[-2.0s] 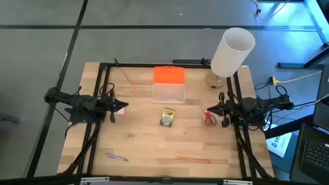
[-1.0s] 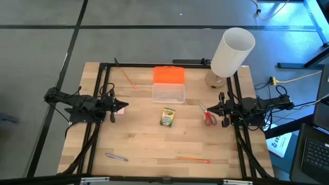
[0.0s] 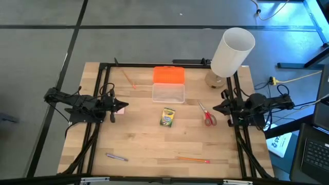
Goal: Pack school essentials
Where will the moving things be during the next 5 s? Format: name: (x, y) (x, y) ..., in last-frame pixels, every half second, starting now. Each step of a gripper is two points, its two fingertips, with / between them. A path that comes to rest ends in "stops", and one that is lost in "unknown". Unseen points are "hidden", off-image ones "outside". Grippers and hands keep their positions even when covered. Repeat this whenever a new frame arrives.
robot's left gripper: (129, 105)/(129, 105) (129, 105)/(129, 105) (129, 105)/(129, 105) (129, 103)/(129, 103) (122, 90)/(122, 90) (123, 83)/(123, 83) (121, 89)/(121, 89) (122, 92)/(122, 92) (127, 95)/(127, 95) (132, 96)/(132, 96) (139, 95)/(139, 95)
robot's right gripper: (213, 108)/(213, 108) (224, 87)/(224, 87) (215, 81)/(215, 81) (211, 92)/(211, 92) (215, 89)/(215, 89) (211, 96)/(211, 95) (209, 107)/(209, 107) (205, 109)/(208, 106) (202, 116)/(207, 112) (203, 122)/(207, 119) (205, 127)/(209, 124)

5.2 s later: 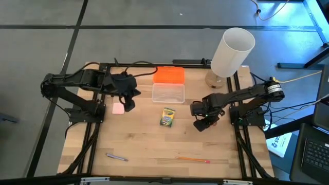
red-handled scissors: (208, 115) (208, 115) (208, 115) (208, 115) (208, 115) (208, 115) hidden hidden hidden (187, 93) (173, 89)
robot's left gripper: (140, 93)/(140, 93) (141, 90)/(141, 90) (141, 90)/(141, 90) (141, 90)/(141, 90) (141, 90)/(141, 90) (141, 90)/(141, 90) (141, 90)/(141, 90) (141, 90)/(141, 90) (141, 90)/(141, 90) (141, 90)/(141, 90) (140, 87)/(140, 87)
robot's right gripper: (206, 128)/(210, 125) (207, 128)/(211, 125) (204, 125)/(208, 122) (204, 125)/(208, 123) (205, 126)/(208, 123) (207, 124)/(207, 124) (205, 124)/(206, 124) (210, 123)/(210, 122) (202, 114)/(203, 114) (187, 101)/(188, 101) (176, 99)/(176, 99)

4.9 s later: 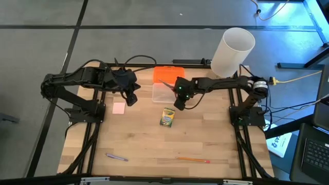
red-handled scissors: (173, 88) (173, 90) (174, 92) (177, 92) (178, 93) (177, 94) stops
robot's right gripper: (177, 99)/(177, 99) (176, 101)/(177, 100) (180, 103)/(180, 103) (182, 102)/(182, 101) (182, 101)/(183, 101) (182, 101)/(182, 101) (182, 102)/(183, 100) (182, 101)/(183, 99) (182, 101)/(183, 98) (183, 99)/(184, 96) (186, 105)/(187, 102)

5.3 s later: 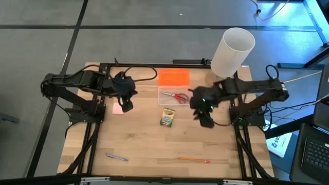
robot's left gripper: (137, 93)/(137, 93) (145, 98)/(145, 98) (157, 111)/(157, 111) (161, 122)/(161, 122) (160, 121)/(160, 121) stops
robot's right gripper: (194, 120)/(194, 116) (207, 135)/(207, 130) (219, 145)/(219, 140) (221, 152)/(221, 148) (214, 160)/(214, 155) (211, 159)/(211, 155) (208, 162)/(207, 158) stops

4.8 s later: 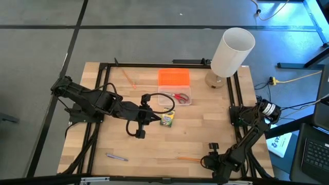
orange pencil with pink eraser: (193, 160) (194, 159) (193, 158) (193, 155) (192, 148) (191, 136) (187, 120) (182, 103) (176, 96) stops
robot's right gripper: (208, 162)/(207, 159) (208, 161)/(208, 160) (206, 160)/(206, 158) (205, 159)/(206, 157) (203, 156)/(203, 155) (202, 143)/(202, 141) (197, 125)/(197, 123) (193, 105)/(193, 104) (187, 97)/(187, 95) stops

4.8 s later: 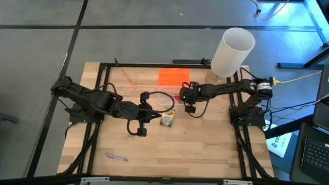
yellow and green crayon box: (168, 117) (168, 117) (168, 117) (168, 117) (168, 117) (168, 117) (168, 117) (168, 118) (170, 119) (177, 120) (178, 121)
robot's left gripper: (161, 116)/(161, 116) (161, 116)/(161, 116) (161, 116)/(161, 116) (161, 116)/(161, 116) (160, 115)/(160, 115) (153, 112)/(153, 112) stops
robot's right gripper: (187, 98)/(188, 97) (187, 99)/(187, 97) (186, 100)/(186, 98) (185, 101)/(186, 97) (182, 97)/(183, 92) (175, 120)/(173, 115) (166, 121)/(165, 116) (170, 123)/(168, 119) (175, 123)/(174, 119) (185, 123)/(183, 119) (184, 121)/(183, 117)

